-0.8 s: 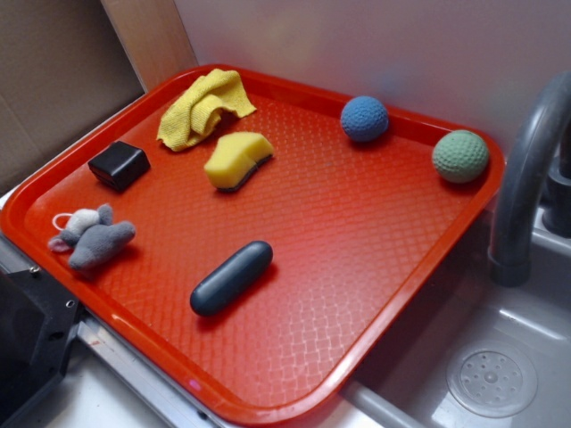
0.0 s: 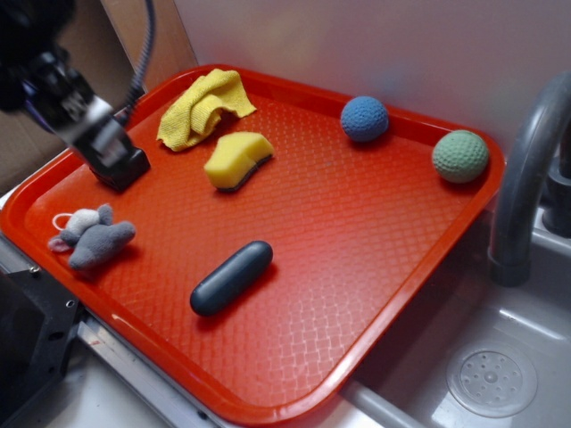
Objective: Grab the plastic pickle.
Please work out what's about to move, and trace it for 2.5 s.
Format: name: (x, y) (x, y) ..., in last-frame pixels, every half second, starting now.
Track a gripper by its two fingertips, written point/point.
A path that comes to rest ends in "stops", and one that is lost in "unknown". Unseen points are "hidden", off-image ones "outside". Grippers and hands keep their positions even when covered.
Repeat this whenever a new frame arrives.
dark green plastic pickle: (232, 278) (232, 278) (232, 278) (234, 280) (243, 288) (301, 284)
robot's right gripper: (66, 103)/(112, 129) (172, 191)/(206, 226) (175, 192)/(209, 226) (202, 242)/(235, 280) (259, 267)/(289, 298) (288, 270)/(312, 299)

